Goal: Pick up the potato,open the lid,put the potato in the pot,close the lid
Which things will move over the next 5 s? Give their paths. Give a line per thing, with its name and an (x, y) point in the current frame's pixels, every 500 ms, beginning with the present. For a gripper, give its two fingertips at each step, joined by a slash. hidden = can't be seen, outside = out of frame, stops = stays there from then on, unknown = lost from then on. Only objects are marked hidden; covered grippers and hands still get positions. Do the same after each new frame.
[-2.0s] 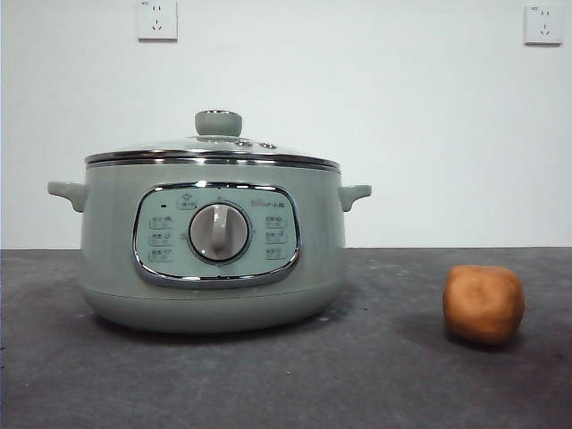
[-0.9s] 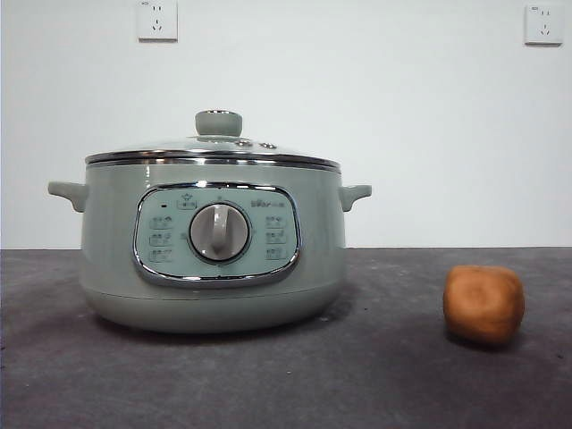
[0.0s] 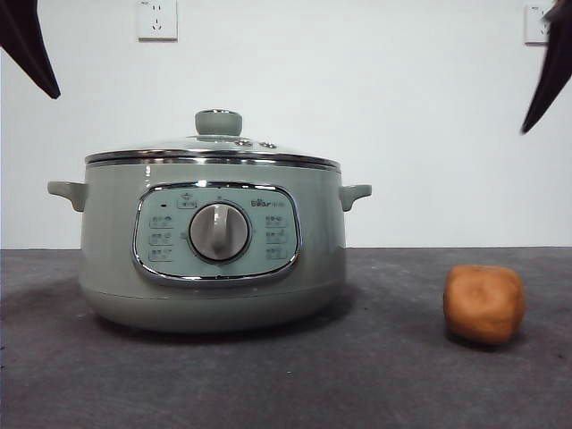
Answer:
orange-brown potato: (484, 305) (484, 305) (492, 300) (530, 207) (550, 170) (550, 170) (526, 148) (396, 83) (227, 148) hidden hidden
glass lid with green knob: (214, 146) (214, 146) (214, 146) (214, 146) (214, 146) (213, 145) (199, 132) (124, 91) (16, 101) (6, 104) (15, 106)
left gripper: (0, 134)/(57, 98) (0, 165)/(55, 127) (2, 173)/(61, 135) (74, 120)/(151, 82) (193, 121)/(255, 93) (202, 132)/(249, 122) (190, 114)/(230, 109) (120, 60)/(160, 65) (0, 75)/(46, 78) (0, 77)/(32, 78) (2, 78)/(44, 79)
right gripper: (523, 133)/(570, 170) (436, 254)/(550, 287) (444, 309)/(542, 332) (481, 223)/(558, 232) (508, 189)/(570, 193) (508, 189)/(570, 193) (483, 167)/(550, 168) (351, 99)/(429, 94) (191, 161)/(252, 169) (175, 207)/(241, 220) (160, 227)/(246, 245)

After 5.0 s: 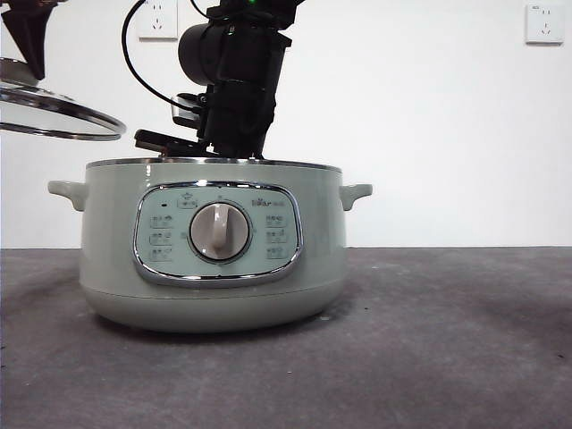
glass lid with green knob: (13, 106) (67, 101) (131, 95) (184, 93) (205, 133) (216, 147) stops
left gripper: (0, 78)/(42, 80) (57, 73)/(100, 76) (125, 64)/(169, 68) (174, 60)/(221, 65) (195, 111)/(239, 111) (203, 129)/(248, 125) (194, 111)/(257, 92) outside outside outside outside
right gripper: (161, 232)/(247, 250) (149, 103)/(241, 130) (250, 0)/(340, 5) outside outside outside outside outside outside outside outside

